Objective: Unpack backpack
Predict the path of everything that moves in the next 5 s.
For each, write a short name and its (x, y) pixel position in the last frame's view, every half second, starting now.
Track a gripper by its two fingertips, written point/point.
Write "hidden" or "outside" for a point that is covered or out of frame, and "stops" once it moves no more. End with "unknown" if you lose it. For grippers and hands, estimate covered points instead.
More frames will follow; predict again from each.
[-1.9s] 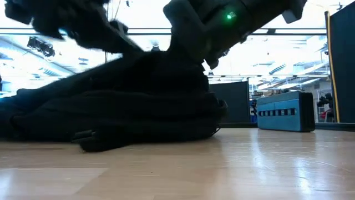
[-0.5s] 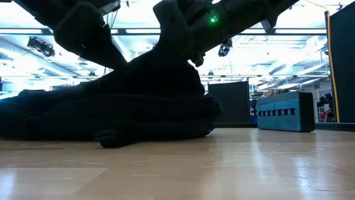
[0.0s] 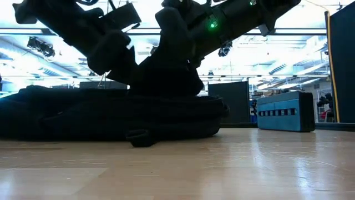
black backpack: (118, 109) (119, 96) (121, 87) (117, 83) (96, 80) (105, 82) (119, 83) (118, 83) (112, 83) (107, 82) (115, 85)
robot's left gripper: (149, 87)/(154, 91) (139, 79)/(139, 79) (133, 16)/(133, 16) (133, 11)/(133, 11) (133, 11)/(133, 11) (134, 10)/(134, 9) (133, 9)/(133, 9) (133, 10)/(133, 9) (132, 11)/(132, 10) (134, 8)/(134, 8) (133, 17)/(133, 17)
robot's right gripper: (139, 65)/(144, 67) (175, 100)/(177, 96) (189, 113)/(186, 104) (203, 134)/(187, 111) (159, 121)/(155, 105) (151, 102)/(146, 84) (134, 63)/(130, 57) (152, 112)/(142, 103) (182, 115)/(165, 103) (157, 122)/(151, 109) (153, 103)/(153, 103)

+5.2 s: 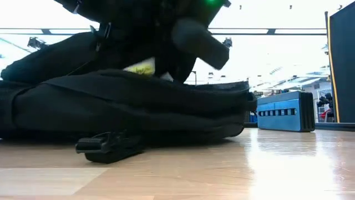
black backpack: (119, 86) (116, 92) (116, 92) (114, 93) (116, 92) (118, 91) (119, 91) (120, 99) (122, 108) stops
white mesh pouch with yellow zipper: (136, 88) (141, 97) (143, 100) (139, 108) (139, 100) (136, 72) (153, 47) (170, 44) (186, 47) (237, 120) (250, 137)
black and silver calculator: hidden hidden hidden hidden hidden hidden (149, 64) (163, 54) (182, 42) hidden hidden
robot's left gripper: (136, 31)/(136, 31) (138, 44)/(138, 44) (139, 44)/(139, 44) (139, 45)/(139, 45) (138, 46)/(138, 46) (138, 45)/(138, 45) (137, 45)/(137, 45) (135, 65)/(135, 65) (153, 77)/(153, 77) (156, 83)/(156, 83) (159, 71)/(162, 73)
robot's right gripper: (152, 73)/(152, 73) outside (184, 44)/(180, 42) (172, 118)/(162, 94) (138, 111)/(138, 107) (144, 50)/(144, 50) outside outside outside outside outside

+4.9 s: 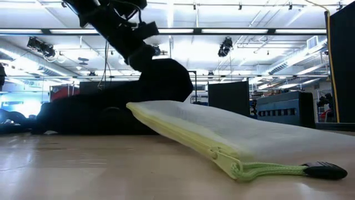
white mesh pouch with yellow zipper: (250, 136) (252, 138) (252, 139) (254, 139) (262, 139) (268, 140) (262, 122) (262, 108) (265, 95) (266, 84) (265, 81)
robot's left gripper: (160, 75)/(161, 76) (161, 59)/(163, 57) (167, 23)/(153, 15) (192, 93)/(175, 124) (222, 116)/(204, 149) (222, 122)/(206, 151) (216, 124)/(216, 124) (208, 61)/(208, 61) (210, 62)/(210, 62) (213, 60)/(213, 60) (192, 36)/(192, 36)
robot's right gripper: outside outside outside outside outside outside outside outside outside (225, 43)/(221, 37) (216, 14)/(216, 14)

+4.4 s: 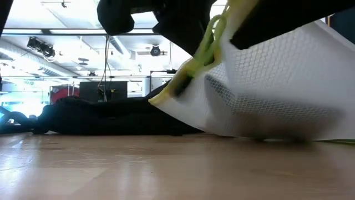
white mesh pouch with yellow zipper: (266, 84) (265, 81) (264, 78) (263, 76) (263, 75) (261, 74) (261, 75) (261, 75) (266, 74) (268, 68) (258, 61)
black and silver calculator: (275, 116) (272, 113) (270, 111) (268, 110) (267, 111) (263, 112) (260, 113) (261, 113) (279, 110) (292, 98) (269, 87)
robot's left gripper: (213, 60)/(213, 60) (201, 50)/(201, 50) outside outside (192, 43)/(190, 23) (171, 55)/(162, 30) (197, 73)/(201, 54) (200, 76)/(203, 68) (177, 88)/(177, 88) (142, 66)/(142, 66) outside
robot's right gripper: (235, 44)/(226, 37) (216, 14)/(216, 14) (210, 15)/(210, 15) (209, 18)/(209, 18) (204, 22)/(204, 22) (201, 22)/(201, 22) (197, 25)/(197, 25) (197, 25)/(197, 25) (230, 14)/(230, 14) outside outside

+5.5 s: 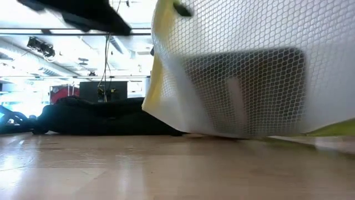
white mesh pouch with yellow zipper: (250, 61) (250, 61) (254, 61) (259, 63) (275, 67) (269, 92) (258, 117) (266, 117) (264, 117) (224, 114) (214, 116)
black and silver calculator: (243, 92) (244, 92) (248, 92) (278, 83) (319, 69) (338, 106) (294, 118) (286, 121) (274, 123) (242, 122) (227, 123)
white wall charger: hidden hidden hidden hidden hidden hidden (226, 135) (225, 133) (216, 132) (174, 133) (159, 133)
robot's left gripper: (132, 32)/(125, 25) (166, 74)/(168, 63) (185, 47)/(187, 27) (163, 76)/(163, 76) (116, 119)/(116, 119) (99, 121)/(98, 121) (153, 25)/(139, 18) (167, 93)/(156, 112) (154, 92)/(154, 92) outside (134, 37)/(131, 38)
robot's right gripper: outside outside outside outside outside outside outside outside outside (299, 111)/(299, 111) (271, 109)/(271, 109)

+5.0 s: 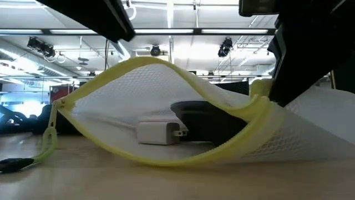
white mesh pouch with yellow zipper: (214, 116) (214, 118) (220, 119) (235, 117) (248, 116) (254, 113) (252, 107) (252, 104) (251, 101) (254, 103) (261, 108)
black and silver calculator: (227, 123) (225, 125) (224, 126) (237, 127) (259, 133) (272, 139) (271, 139) (271, 138) (272, 125) (245, 86) (205, 56)
white wall charger: (159, 133) (158, 133) (158, 133) (171, 132) (187, 132) (194, 133) (194, 133) (194, 133) (190, 133) (190, 133) (200, 132)
robot's left gripper: (134, 37)/(131, 38) (113, 7)/outside (124, 119)/(110, 121) (153, 103)/(155, 111) (152, 105)/(151, 116) (162, 99)/(160, 110) (175, 86)/(162, 99) (200, 87)/(185, 111) (213, 117)/(196, 142) (195, 79)/(194, 80) outside
robot's right gripper: (271, 109)/(271, 109) (280, 107)/(280, 107) (262, 102)/(262, 102) (264, 103)/(264, 103) outside outside (262, 98)/(260, 97) (264, 130)/(264, 130) (248, 125)/(248, 125) (253, 128)/(253, 128) (257, 129)/(257, 129)

